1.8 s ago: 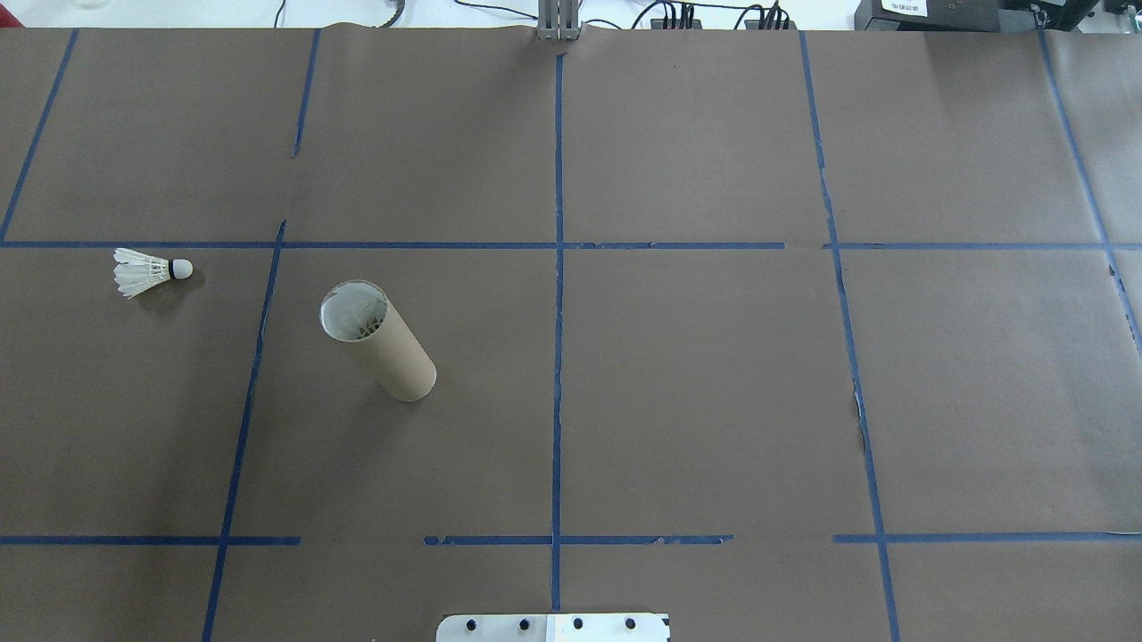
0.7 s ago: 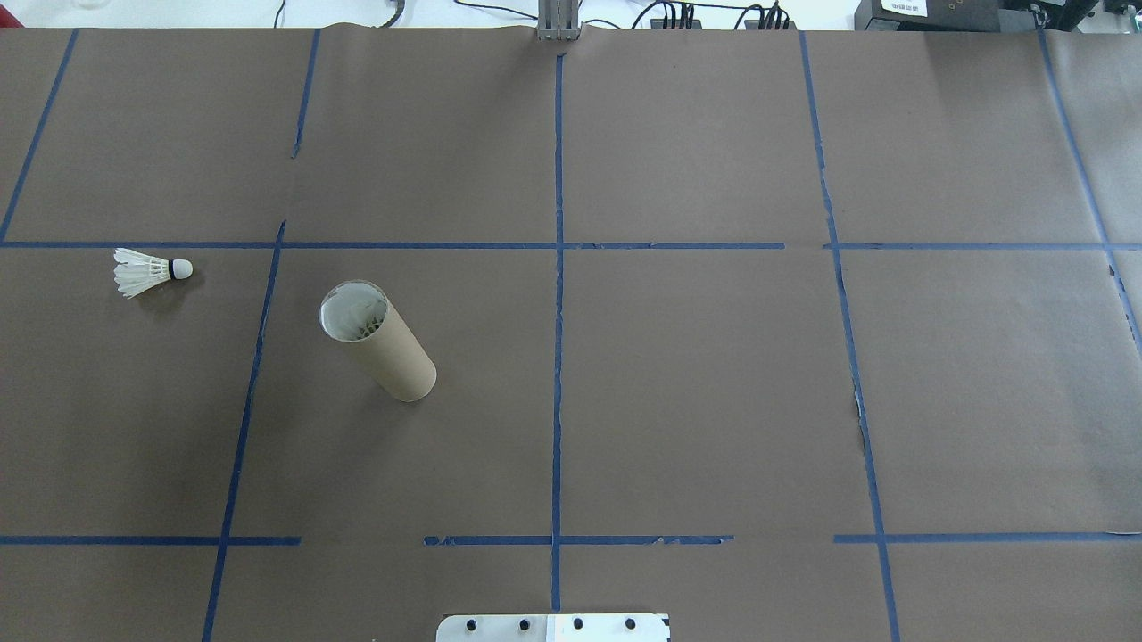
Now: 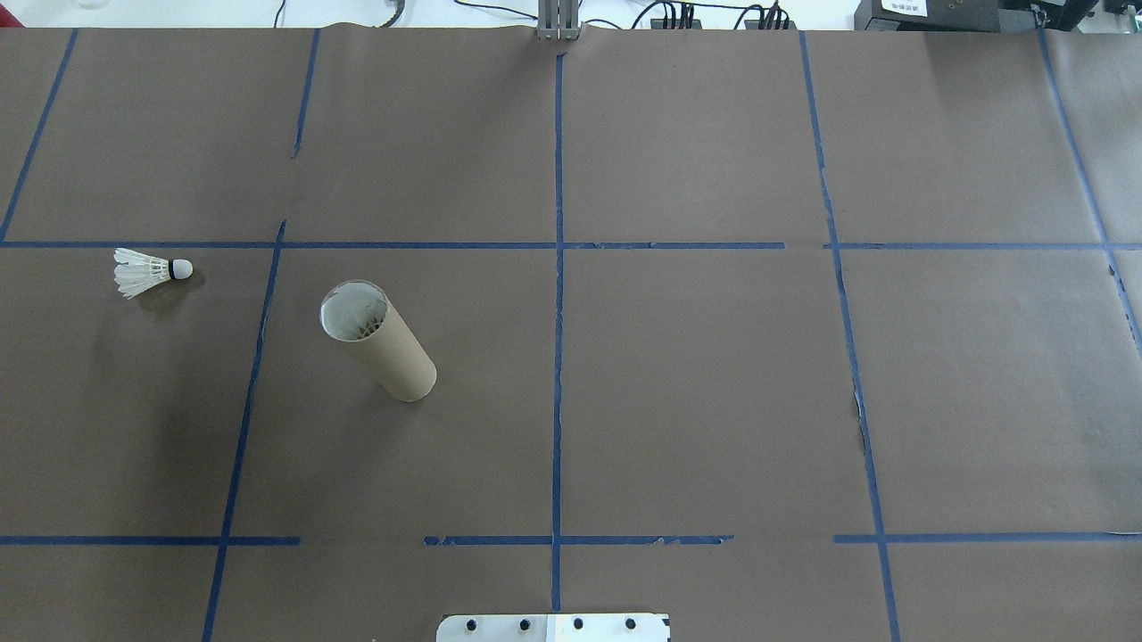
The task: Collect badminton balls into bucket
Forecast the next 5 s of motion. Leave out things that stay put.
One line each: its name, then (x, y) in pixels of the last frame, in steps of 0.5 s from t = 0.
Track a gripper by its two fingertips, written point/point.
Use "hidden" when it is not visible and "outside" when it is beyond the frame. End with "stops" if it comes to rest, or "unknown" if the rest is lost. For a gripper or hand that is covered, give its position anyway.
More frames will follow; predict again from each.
white feather shuttlecock: (150, 273) (150, 273) (150, 273) (150, 273) (152, 274) (156, 278) (165, 282) (169, 273) (155, 250) (138, 214) (136, 198)
black robot gripper: outside (77, 237)/(27, 253) (103, 241)/(56, 262) (144, 248)/(100, 273) (157, 258)/(126, 275) (154, 269)/(142, 274) (171, 269)/(160, 272) (183, 256)/(170, 259) (179, 234)/(164, 236) (167, 202)/(149, 204) (194, 196)/(176, 198)

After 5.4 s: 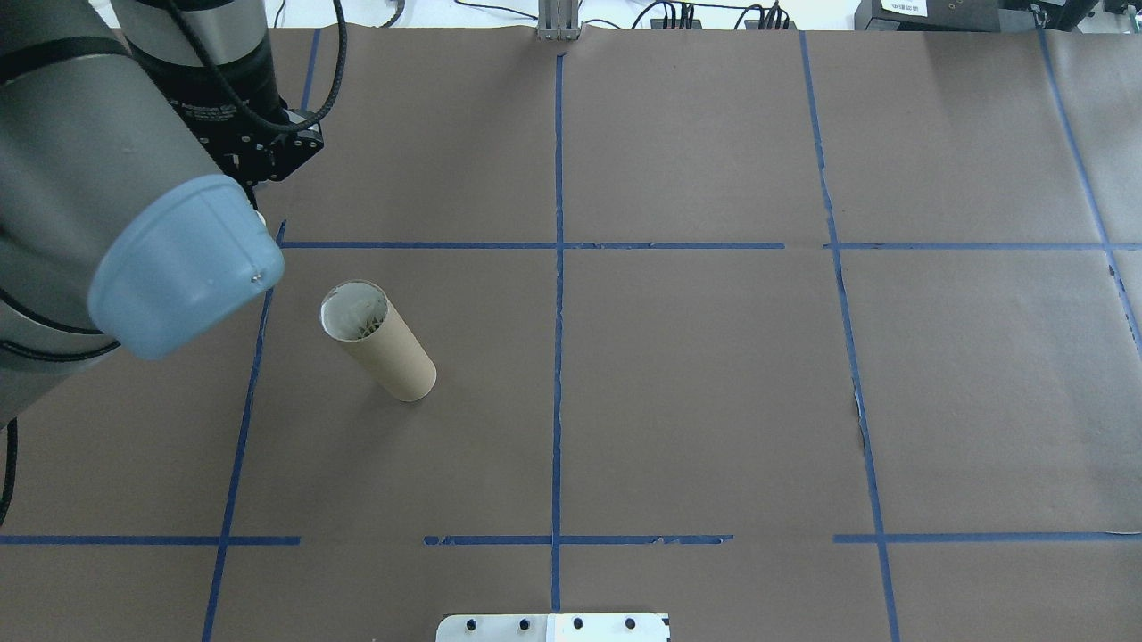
black robot gripper: (255, 207)/(237, 209) (336, 236)/(319, 237) (359, 267)/(341, 267) (366, 283)/(349, 283) (370, 291)/(352, 291) (385, 297)/(343, 295) (406, 290)/(326, 287) (383, 230)/(278, 226) (262, 143)/(158, 132) outside outside

